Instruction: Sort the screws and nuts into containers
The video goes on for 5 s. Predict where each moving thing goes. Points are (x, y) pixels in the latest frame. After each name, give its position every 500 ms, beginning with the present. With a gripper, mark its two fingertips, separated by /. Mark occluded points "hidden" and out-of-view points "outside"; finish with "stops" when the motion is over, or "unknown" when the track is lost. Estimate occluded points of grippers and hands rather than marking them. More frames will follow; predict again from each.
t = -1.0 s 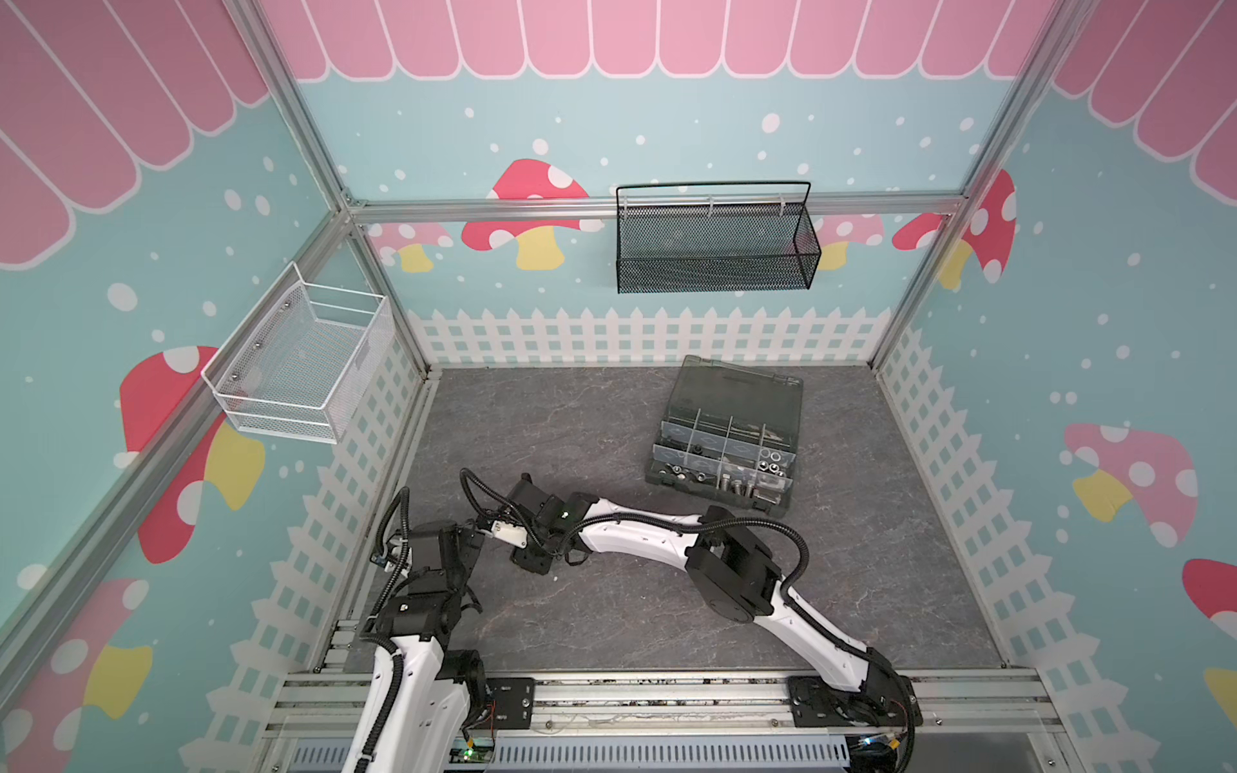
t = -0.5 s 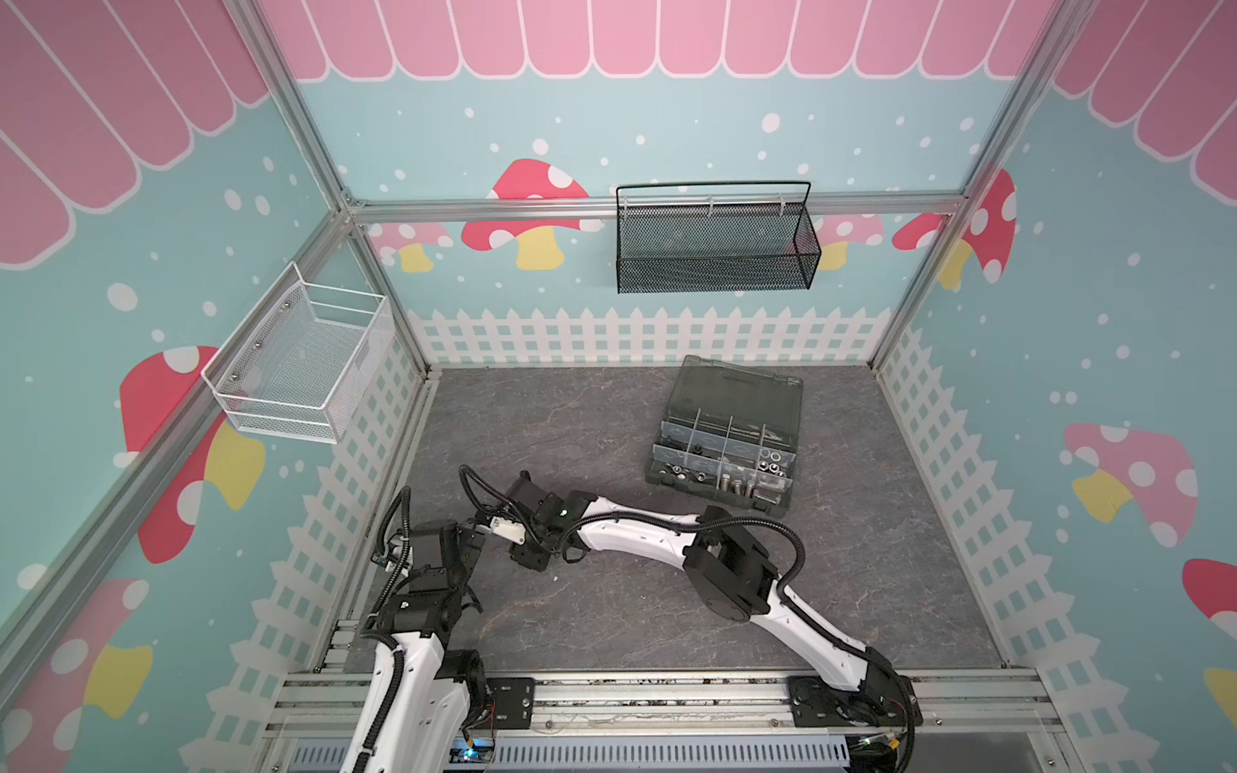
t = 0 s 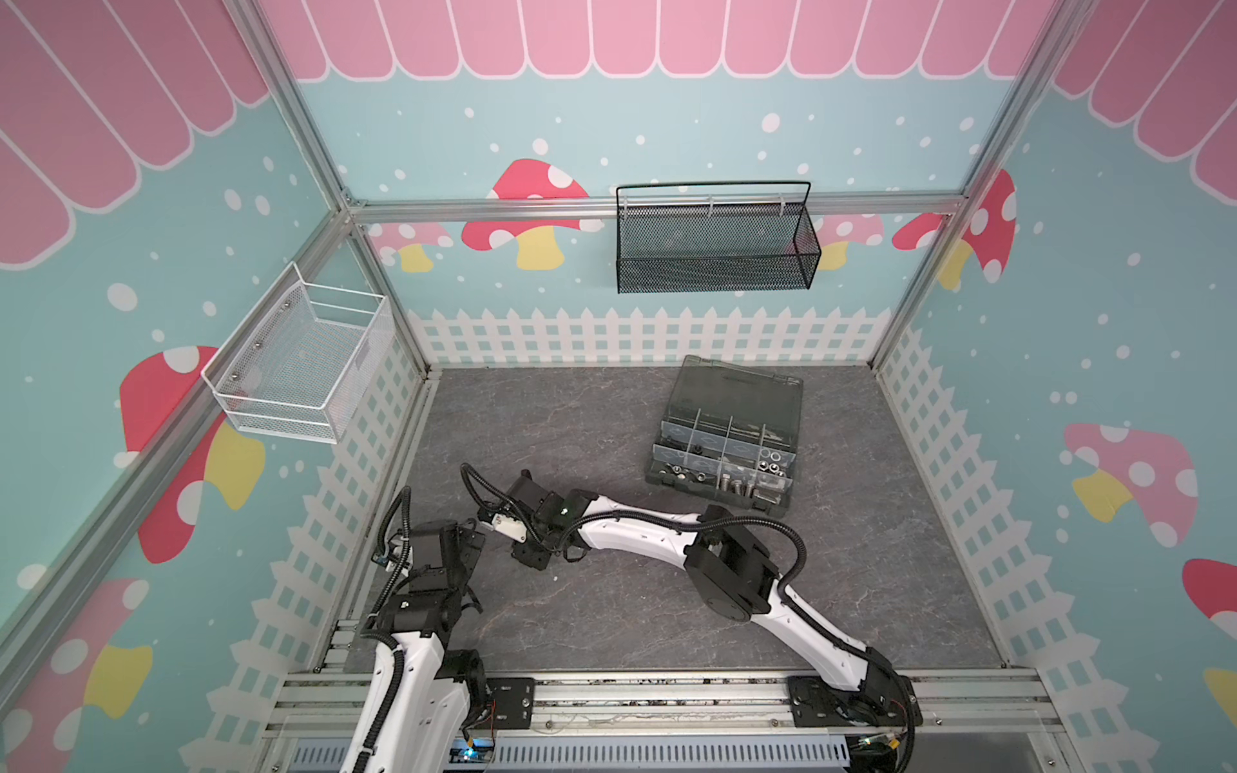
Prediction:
left gripper: (466, 524)/(483, 539) (470, 520)/(487, 537) (472, 517)/(488, 535) (474, 516)/(490, 533) (474, 515)/(491, 533) (474, 514)/(493, 533) (470, 511)/(495, 528) (480, 492)/(508, 511) (461, 464)/(510, 474) (470, 463)/(518, 470) (479, 462)/(522, 467)
right gripper: (520, 558)/(539, 568) (557, 539)/(576, 551) (632, 492)/(646, 500) (691, 461)/(703, 466) (712, 458)/(723, 461) (711, 455)/(725, 459) (740, 451)/(760, 460) (779, 464)/(809, 475) (808, 475)/(864, 487) (827, 475)/(883, 486) (824, 478)/(877, 486)

